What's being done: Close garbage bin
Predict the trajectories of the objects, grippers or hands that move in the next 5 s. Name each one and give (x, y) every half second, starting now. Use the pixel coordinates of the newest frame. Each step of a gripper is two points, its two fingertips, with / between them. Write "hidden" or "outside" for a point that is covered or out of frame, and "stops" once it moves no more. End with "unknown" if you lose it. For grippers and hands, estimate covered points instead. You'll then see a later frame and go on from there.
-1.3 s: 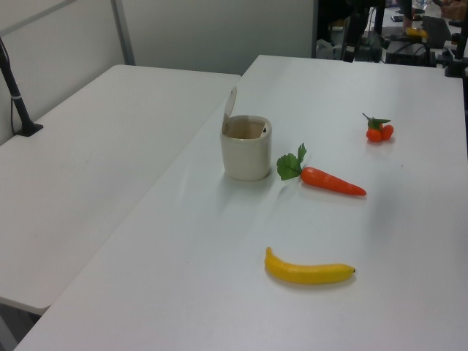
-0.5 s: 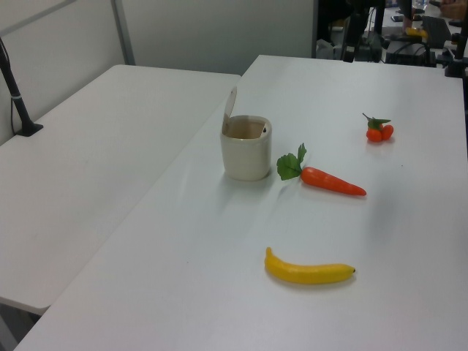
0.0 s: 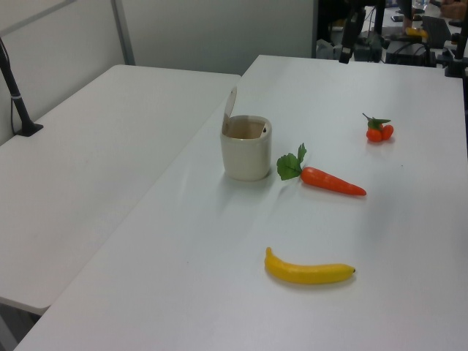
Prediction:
cream bin lid: (230, 110) (230, 110) (230, 110) (230, 110) (230, 110) (230, 110) (230, 110) (230, 110) (232, 110) (238, 115) (243, 122)
gripper: (346, 57)/(343, 63) (340, 62)/(340, 62) (326, 60)/(326, 60) (296, 51)/(296, 51) (271, 47)/(271, 47) (241, 57)/(241, 57) (228, 74)/(228, 74) (226, 83)/(226, 83) (229, 91)/(229, 91) (241, 104)/(240, 104) (250, 114)/(250, 114)

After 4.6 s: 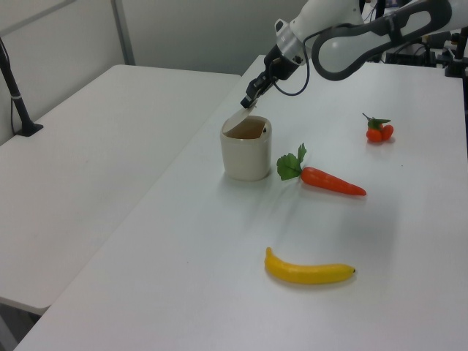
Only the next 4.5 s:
cream bin lid: (239, 116) (244, 124) (245, 127) stops
gripper: (244, 105)/(243, 105) (252, 117)/(251, 117) (255, 125)/(255, 125) (255, 127)/(255, 127) (255, 126)/(255, 126) (272, 109)/(271, 111) (321, 76)/(311, 83) (350, 56)/(343, 63) (361, 53)/(352, 63) (349, 53)/(343, 65)

